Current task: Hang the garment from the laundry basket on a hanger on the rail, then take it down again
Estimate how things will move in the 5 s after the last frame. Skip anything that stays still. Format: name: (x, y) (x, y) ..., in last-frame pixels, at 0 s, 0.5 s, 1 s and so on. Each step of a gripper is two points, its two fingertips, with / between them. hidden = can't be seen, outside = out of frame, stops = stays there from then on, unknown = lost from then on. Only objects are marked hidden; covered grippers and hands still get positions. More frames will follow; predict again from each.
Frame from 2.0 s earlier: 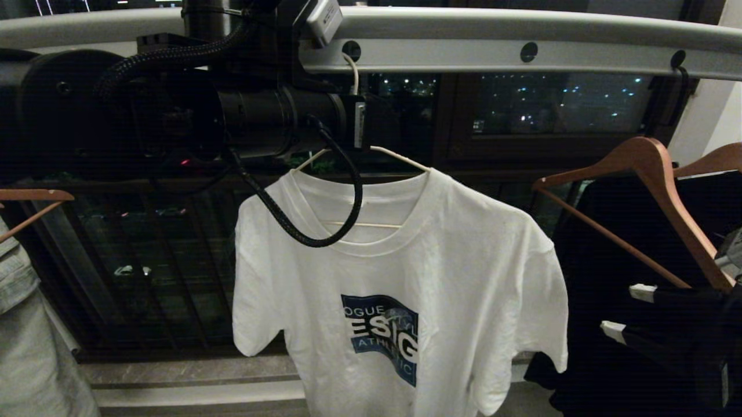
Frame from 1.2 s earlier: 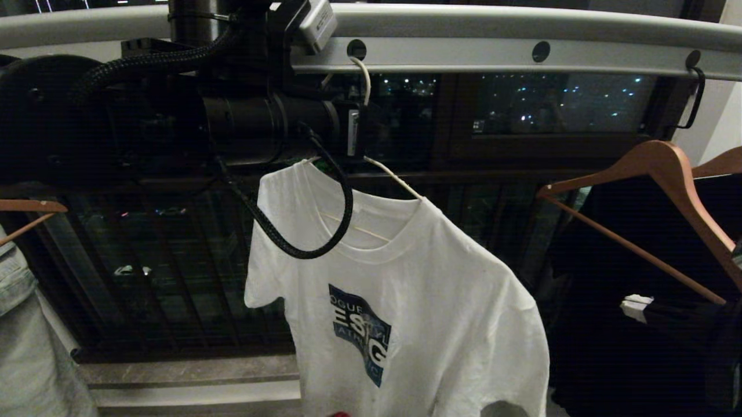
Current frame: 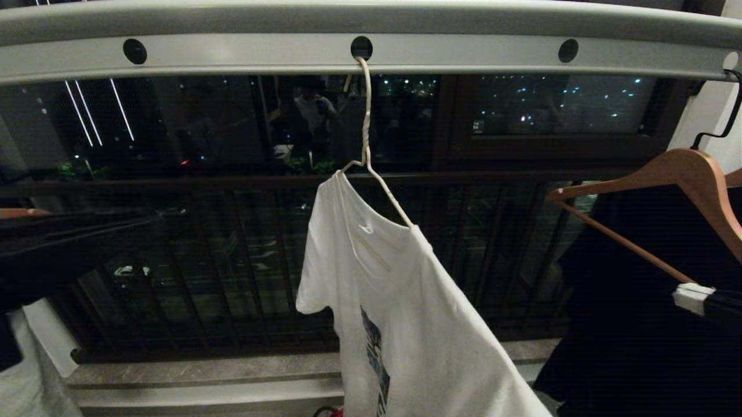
white printed T-shirt: (400, 319) (373, 311) (359, 295) (359, 303) (347, 303) (336, 311) (326, 311) (322, 306) (317, 302) (318, 302) (323, 305)
white wire hanger: (370, 183) (361, 176) (355, 171) (355, 170) (354, 174) (351, 178) (349, 177) stops
robot's left gripper: (144, 207)/(158, 213) outside outside outside outside outside outside stops
robot's right gripper: (679, 296)/(680, 295) outside outside outside outside outside stops

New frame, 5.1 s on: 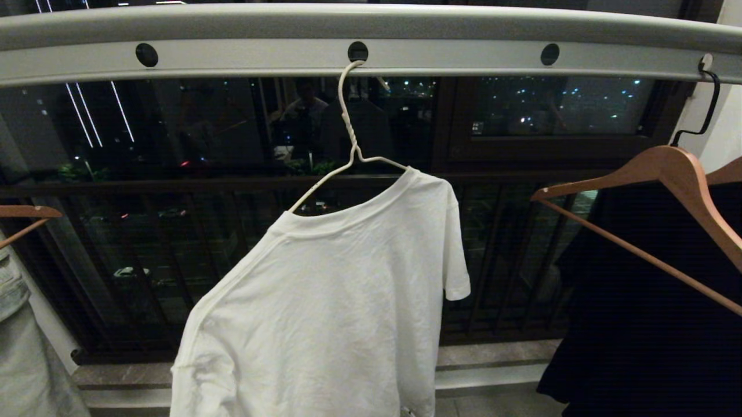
robot's right gripper: outside outside outside outside outside outside outside outside outside (728, 275)/(729, 274) (593, 189)/(594, 189)

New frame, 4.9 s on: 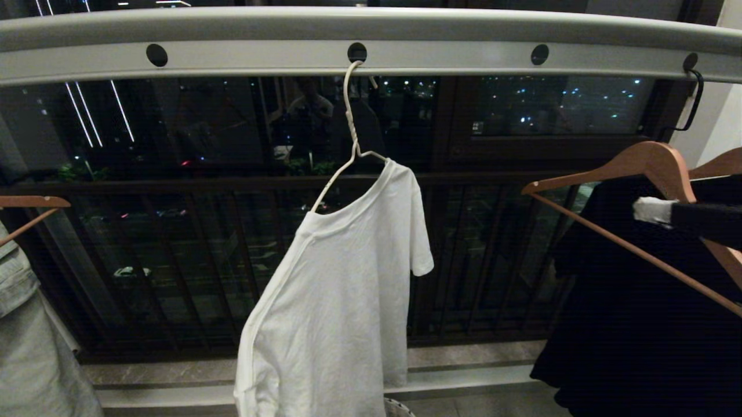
white printed T-shirt: (335, 303) (332, 305) (331, 309) (328, 311) (320, 311) (321, 307) (334, 307) (349, 306) (363, 301) stops
white wire hanger: (352, 169) (352, 172) (352, 176) (351, 177) (346, 176) (348, 174) (358, 176) (365, 175) (368, 170) (365, 165) (357, 162)
robot's right gripper: (633, 212)/(633, 211) (495, 146)/(496, 146) (402, 135)/(416, 138) (352, 136)/(408, 145) (321, 159)/(399, 164) (323, 170)/(402, 167) (331, 175)/(412, 171) (342, 172)/(423, 167) (353, 169)/(431, 162) (340, 156)/(414, 146) (338, 157)/(410, 144)

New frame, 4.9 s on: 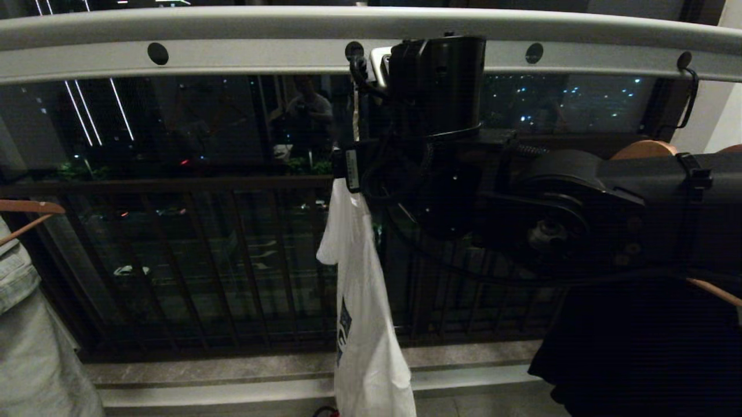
white printed T-shirt: (364, 299) (361, 290) (371, 293) (381, 295) (399, 296) (405, 297) (405, 298) (412, 300) (417, 300) (408, 292) (397, 288)
white wire hanger: (357, 162) (353, 160) (355, 161) (361, 162) (371, 162) (374, 161) (375, 161) (380, 161) (383, 162) (380, 161) (374, 162)
robot's right gripper: (339, 156)/(410, 144) (335, 163)/(405, 147) (336, 153)/(402, 137) (363, 147)/(373, 145) (366, 140)/(369, 139) (368, 138)/(371, 138) (369, 136)/(372, 135) (372, 135)/(375, 135) (374, 134)/(377, 133) (372, 138)/(375, 137) (367, 131)/(370, 130)

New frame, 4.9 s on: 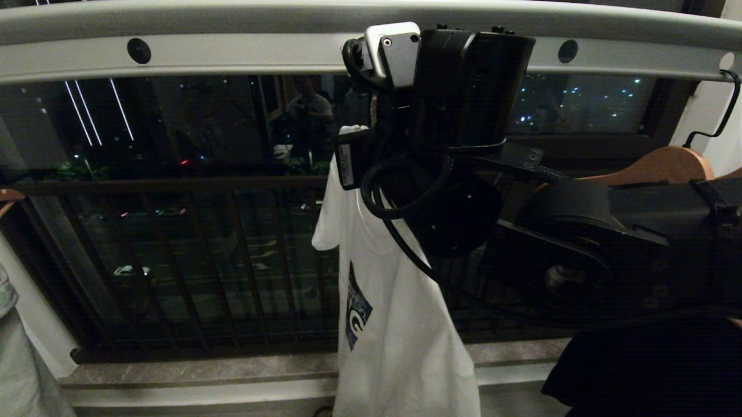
white printed T-shirt: (397, 287) (397, 290) (397, 291) (399, 284) (400, 278) (405, 306) (411, 335) (418, 343) (419, 347) (412, 350) (412, 352)
white wire hanger: (374, 160) (374, 166) (376, 164) (381, 146) (387, 127) (393, 183) (398, 239) (401, 257) (400, 268) (392, 273) (391, 277)
robot's right gripper: (367, 132)/(370, 131) (366, 137)/(369, 136) (364, 147)/(367, 147) (369, 131)/(372, 130) (375, 106)/(379, 105) (373, 146)/(377, 146) (380, 221)/(383, 220) (394, 240)/(396, 238) (384, 243)/(386, 242) (380, 250)/(382, 248) (379, 253)/(381, 251)

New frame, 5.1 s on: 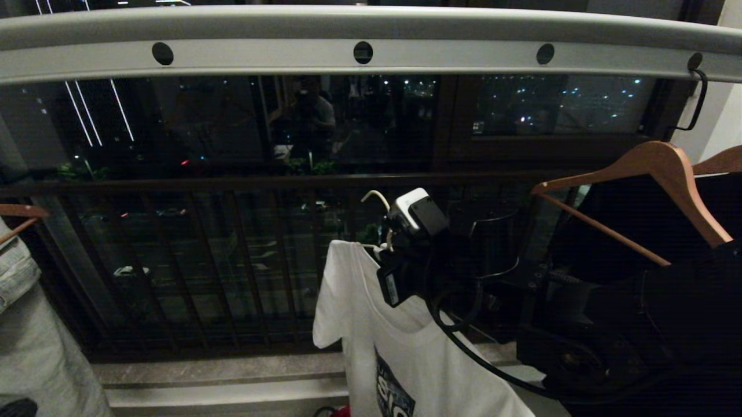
white printed T-shirt: (413, 352) (415, 346) (414, 346) (409, 348) (404, 350) (400, 353) stops
white wire hanger: (391, 277) (398, 265) (394, 267) (388, 272) (382, 277) (377, 281) stops
robot's left gripper: (35, 396)/(38, 397) (215, 303)/(216, 305) (319, 294)/(320, 294) (331, 276)/(354, 284) (322, 267)/(362, 278) (314, 264)/(359, 276) (305, 256)/(352, 268) (304, 253)/(352, 264) (313, 257)/(361, 267) (300, 249)/(349, 257) (299, 249)/(344, 256)
robot's right gripper: (380, 251)/(382, 250) (388, 240)/(390, 239) (384, 240)/(386, 239) (374, 249)/(376, 248) (370, 253)/(372, 251) (366, 257)/(368, 255) stops

